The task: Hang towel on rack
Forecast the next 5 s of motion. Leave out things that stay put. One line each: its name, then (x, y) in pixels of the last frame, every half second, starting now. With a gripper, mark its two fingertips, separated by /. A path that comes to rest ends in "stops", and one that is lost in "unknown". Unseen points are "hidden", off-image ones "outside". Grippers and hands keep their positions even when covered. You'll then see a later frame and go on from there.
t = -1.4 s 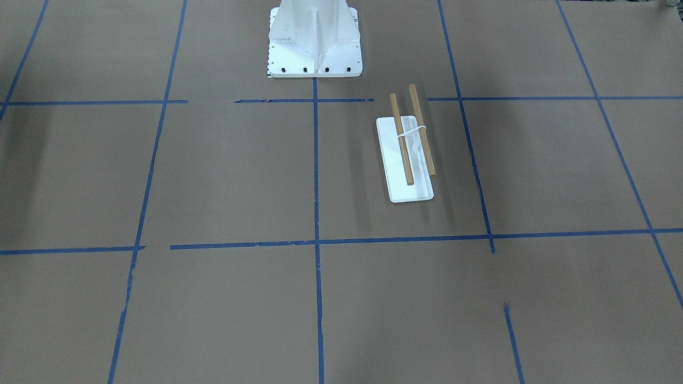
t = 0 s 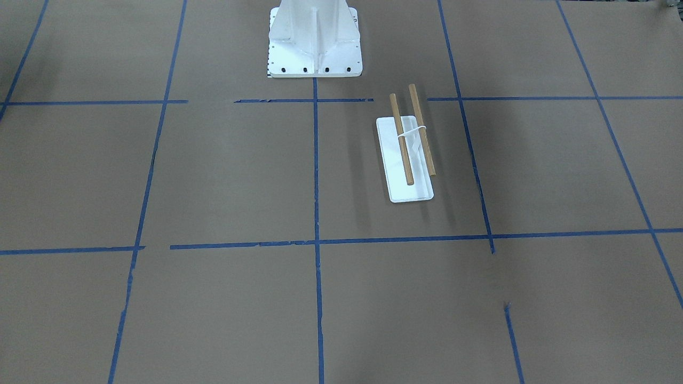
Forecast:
purple towel: hidden hidden hidden hidden hidden (18, 210) (80, 213) (178, 208) (238, 186) (299, 163) (318, 153)
robot's left gripper: outside outside outside outside outside outside outside (630, 185)/(591, 173) (492, 177)/(459, 172) (390, 164)/(371, 170) (362, 158)/(343, 165)
robot's right gripper: outside outside outside outside outside outside (19, 176)/(18, 177) (178, 174)/(177, 175) (271, 146)/(270, 147) (307, 122)/(306, 122) (322, 107)/(322, 107)

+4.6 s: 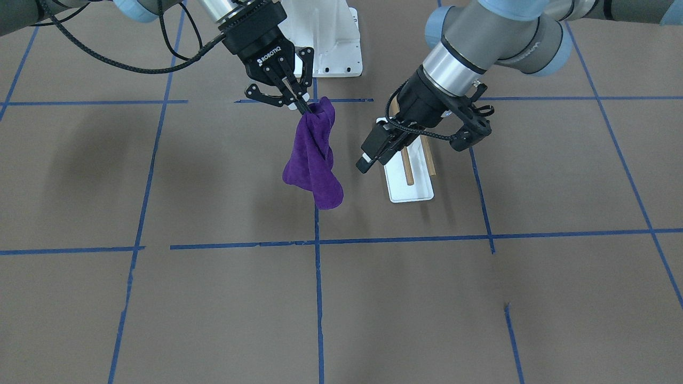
purple towel: (313, 158) (319, 151) (326, 144) (332, 148) (338, 168) (346, 184) (372, 171) (397, 157) (404, 154) stops
robot's left gripper: (379, 162)/(360, 169) (359, 157)/(339, 163) (352, 156)/(335, 162) (343, 160)/(340, 161) (342, 159)/(341, 159) (352, 152)/(352, 152) (390, 139)/(390, 139) (441, 131)/(441, 131) (466, 139)/(466, 139) (480, 150)/(469, 145) (533, 163)/(499, 148)
robot's right gripper: (311, 117)/(310, 117) (324, 105)/(323, 105) (329, 95)/(329, 96) (330, 94)/(329, 95) (332, 92)/(328, 95) (327, 74)/(296, 98) (263, 110)/(218, 130) (188, 143)/(140, 160) (124, 156)/(72, 174) (80, 163)/(24, 182) outside

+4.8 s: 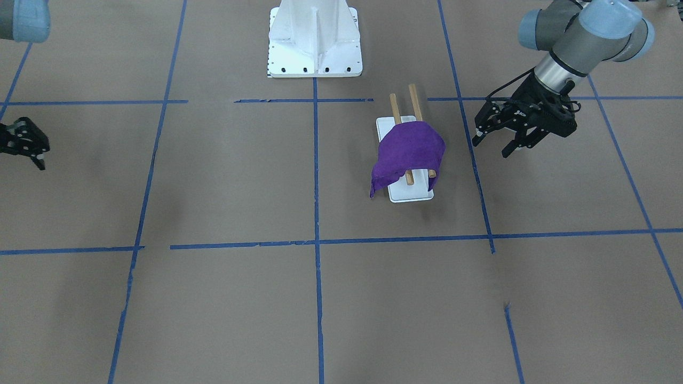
robot's left gripper: (500, 155)/(474, 146) (588, 171)/(549, 158) outside/(647, 155) outside outside stops
robot's right gripper: (38, 166)/outside outside outside outside stops

